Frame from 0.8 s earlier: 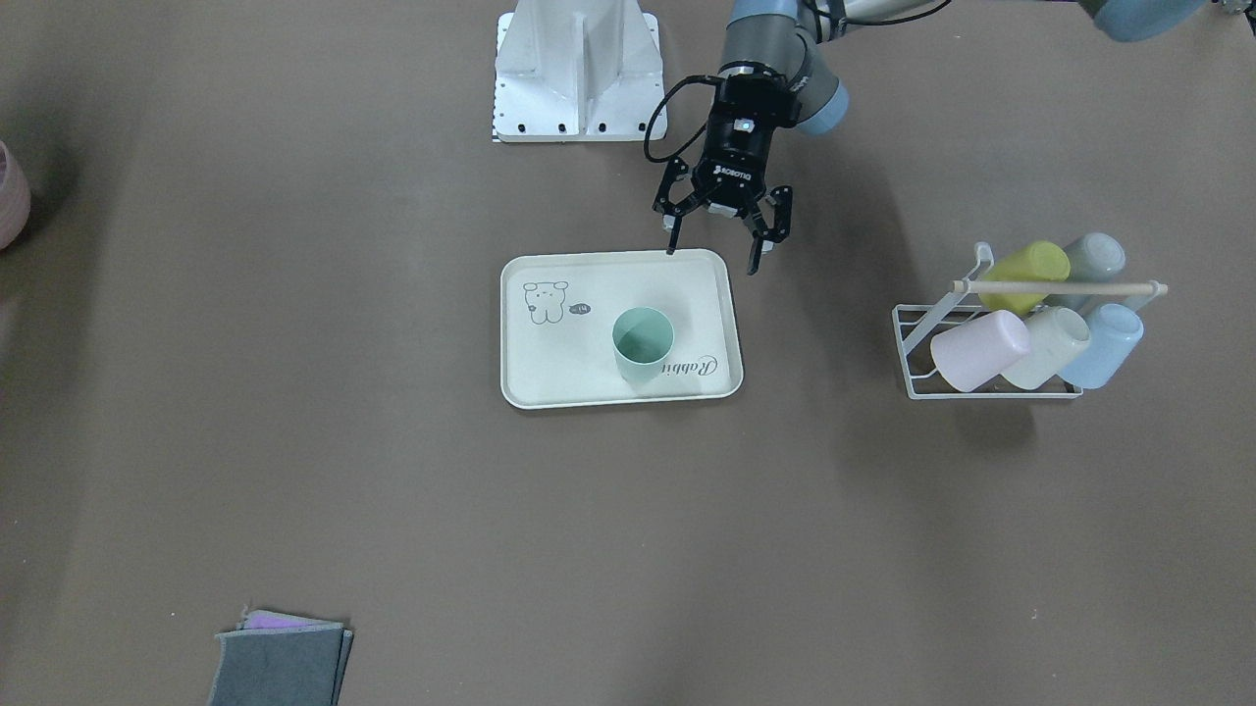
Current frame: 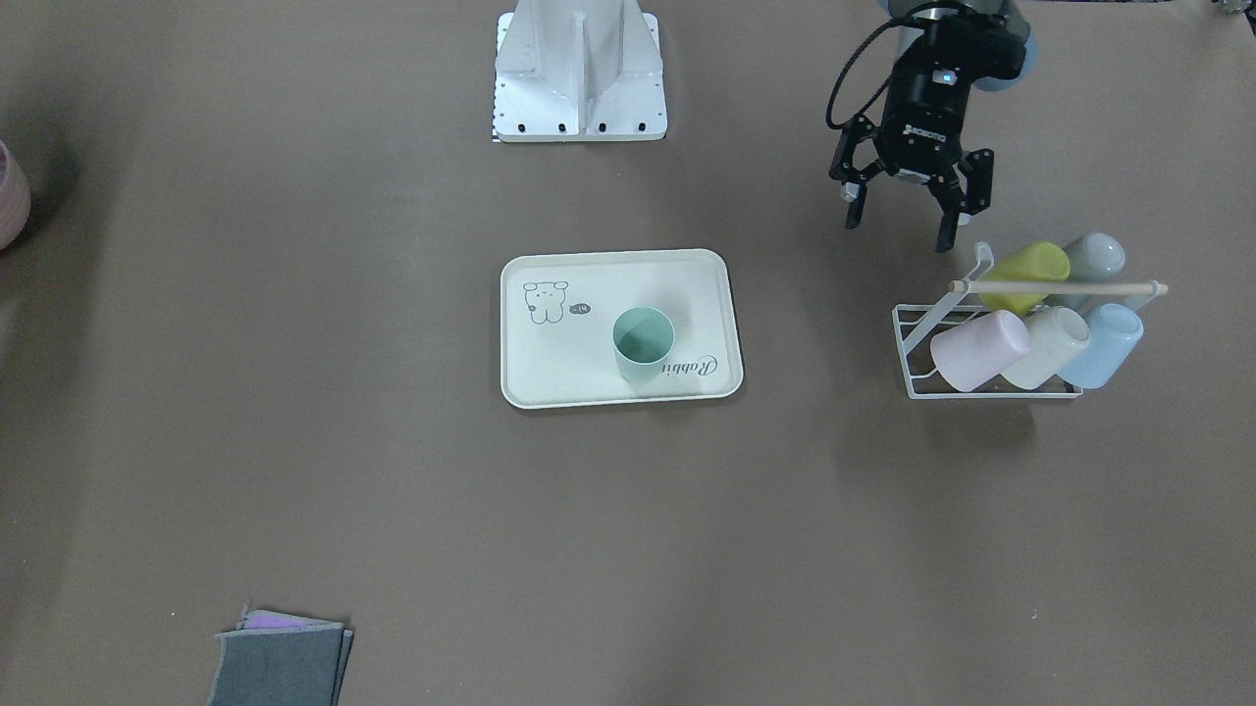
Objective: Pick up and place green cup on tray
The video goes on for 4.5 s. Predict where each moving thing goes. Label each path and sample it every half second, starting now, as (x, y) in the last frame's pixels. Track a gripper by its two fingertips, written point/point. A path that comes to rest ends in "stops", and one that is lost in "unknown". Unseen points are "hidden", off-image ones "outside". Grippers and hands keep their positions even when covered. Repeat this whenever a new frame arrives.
robot's left gripper: (943, 250)/(858, 228) (1128, 283)/(1039, 264) (1218, 294)/(1138, 280) outside/(1233, 289) outside outside outside outside outside outside

